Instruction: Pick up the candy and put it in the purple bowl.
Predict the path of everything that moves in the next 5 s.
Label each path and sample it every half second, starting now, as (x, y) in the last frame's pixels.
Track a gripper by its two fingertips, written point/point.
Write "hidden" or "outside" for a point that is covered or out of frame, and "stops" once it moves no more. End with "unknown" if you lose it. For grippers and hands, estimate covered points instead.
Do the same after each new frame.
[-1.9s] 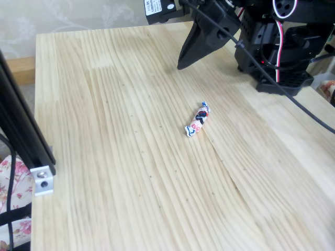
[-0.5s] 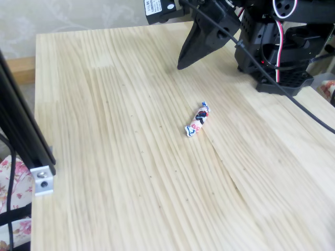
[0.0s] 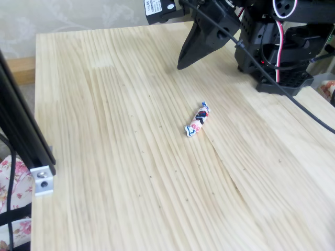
black robot gripper: (180, 69)/(178, 67) (179, 68)/(178, 66) (179, 68)/(177, 66) (178, 67)/(177, 65) (179, 68)/(177, 66) (179, 69)/(178, 67) (178, 68)/(177, 66) (177, 64)/(175, 62) (189, 71)/(185, 68) (201, 79)/(195, 75) (208, 84)/(196, 79)

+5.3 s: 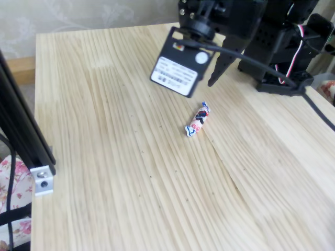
black robot gripper: (209, 86)/(189, 77) (213, 97)/(193, 89) (217, 108)/(197, 100) (221, 120)/(201, 111) (215, 122)/(196, 113) (208, 124)/(191, 115) (204, 125)/(190, 117) (203, 124)/(194, 118) outside outside outside

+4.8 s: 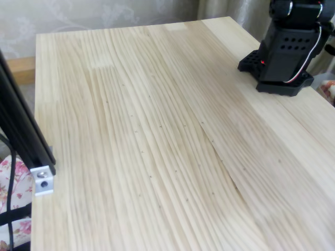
black robot gripper: outside outside outside outside outside outside (224, 97)/(218, 91) (213, 92)/(208, 87) (195, 84)/(192, 80) (177, 76)/(176, 74) (178, 76)/(176, 74)

